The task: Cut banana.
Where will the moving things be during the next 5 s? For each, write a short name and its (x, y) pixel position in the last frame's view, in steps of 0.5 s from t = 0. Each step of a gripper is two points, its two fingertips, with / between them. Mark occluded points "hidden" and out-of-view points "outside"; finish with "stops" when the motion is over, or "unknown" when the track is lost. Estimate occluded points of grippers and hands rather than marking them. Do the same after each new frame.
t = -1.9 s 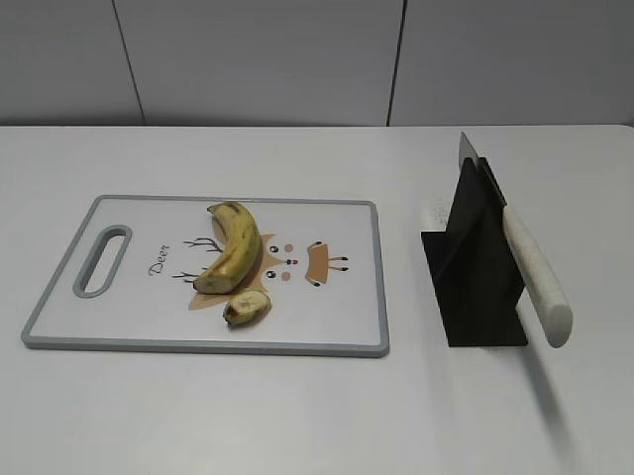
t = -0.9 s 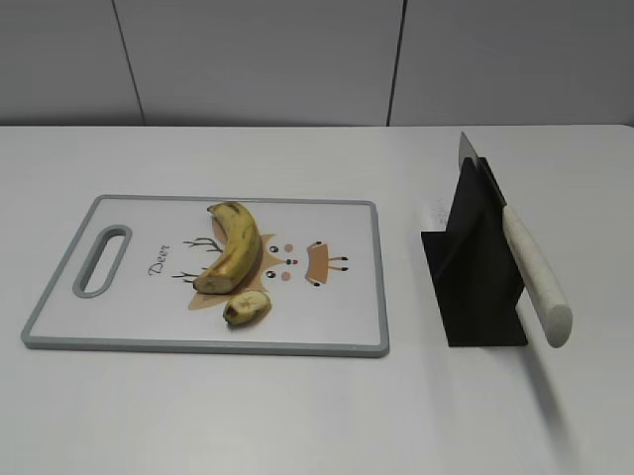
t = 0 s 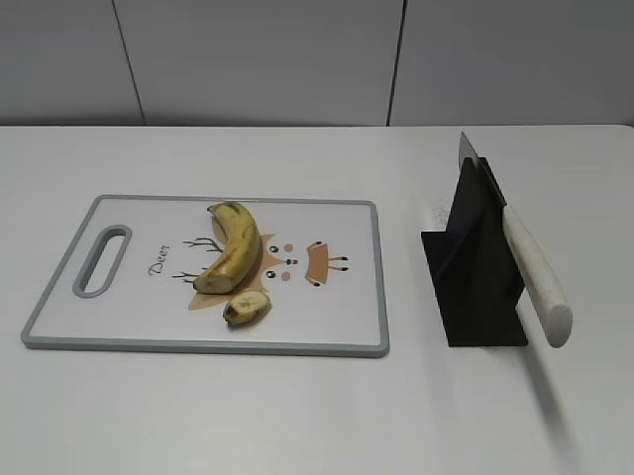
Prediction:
white-handled kitchen knife: (518, 241) (518, 241) (518, 241) (518, 241) (518, 241) (518, 241) (518, 241) (517, 239) (520, 227) (515, 192) (465, 152)
right gripper: outside outside outside outside (514, 286)/(585, 273) (498, 313)/(572, 300) (499, 319)/(572, 302) (519, 313)/(564, 297) (519, 295)/(562, 280) (520, 261)/(562, 246) (505, 223)/(543, 210)

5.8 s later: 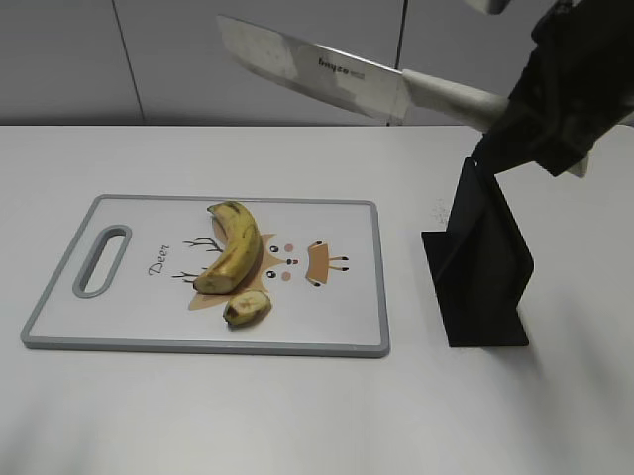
white-handled kitchen knife: (388, 91) (328, 108) (267, 126) (231, 143) (226, 149) (227, 162) (238, 202) (248, 225) (249, 238) (249, 239) (253, 248)
left gripper: outside outside outside (105, 145)/(106, 100) (114, 160)/(118, 131) (119, 171)/(124, 159) (134, 210)/(139, 202) (147, 232)/(152, 224) (151, 243)/(155, 235) (151, 243)/(155, 235) (156, 254)/(159, 246)
right gripper: (483, 166)/(515, 154) (434, 165)/(466, 153) (384, 165)/(416, 152) (351, 170)/(382, 157) (341, 176)/(372, 163) (342, 190)/(369, 177) (349, 229)/(369, 214) (352, 253)/(367, 237) (350, 267)/(364, 251) (348, 268)/(363, 252) (352, 276)/(366, 260)

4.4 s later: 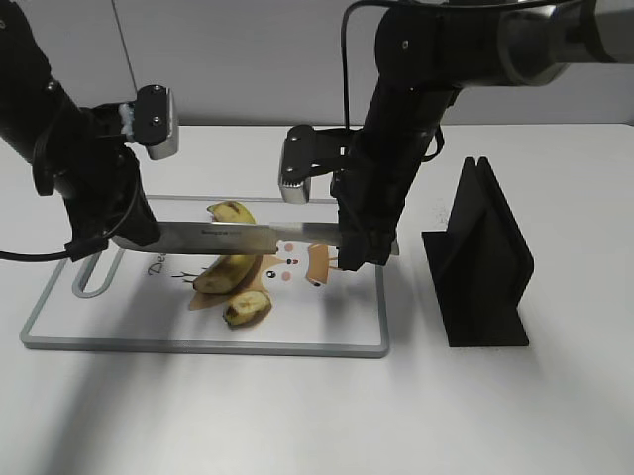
white-handled kitchen knife: (249, 237) (253, 248) (256, 252) (259, 254) (258, 253) (250, 225) (248, 180) (236, 151) (278, 139) (360, 86) (462, 104)
small banana end piece: (247, 308) (247, 308) (247, 308) (246, 302) (245, 294) stops
left gripper: (151, 241)/(155, 234) (155, 253)/(159, 246) (161, 257)/(165, 249) (165, 260)/(169, 251) (164, 261)/(168, 252) (149, 231)/(153, 223) (136, 184)/(139, 170) (111, 111)/(102, 65) (40, 28)/(28, 0) outside outside
right gripper: (348, 267)/(363, 251) (352, 275)/(366, 259) (355, 281)/(368, 264) (353, 282)/(366, 266) (347, 281)/(362, 266) (343, 255)/(361, 241) (351, 211)/(373, 196) (372, 187)/(401, 170) (393, 168)/(425, 151) (415, 142)/(447, 122) (479, 164)/(517, 148)

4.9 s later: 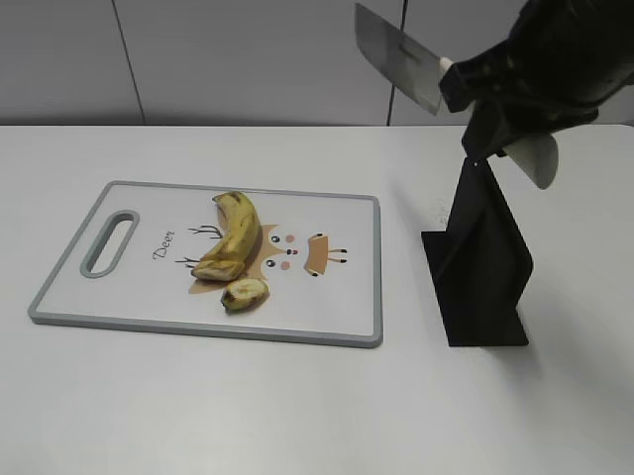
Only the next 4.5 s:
white-handled kitchen knife: (456, 96) (498, 146) (540, 196) (536, 222) (527, 259) stops
right gripper: (474, 156)/(511, 140) (507, 206)/(546, 192) (541, 256)/(580, 244) (535, 281)/(576, 269) (518, 302)/(574, 300) outside outside outside outside outside

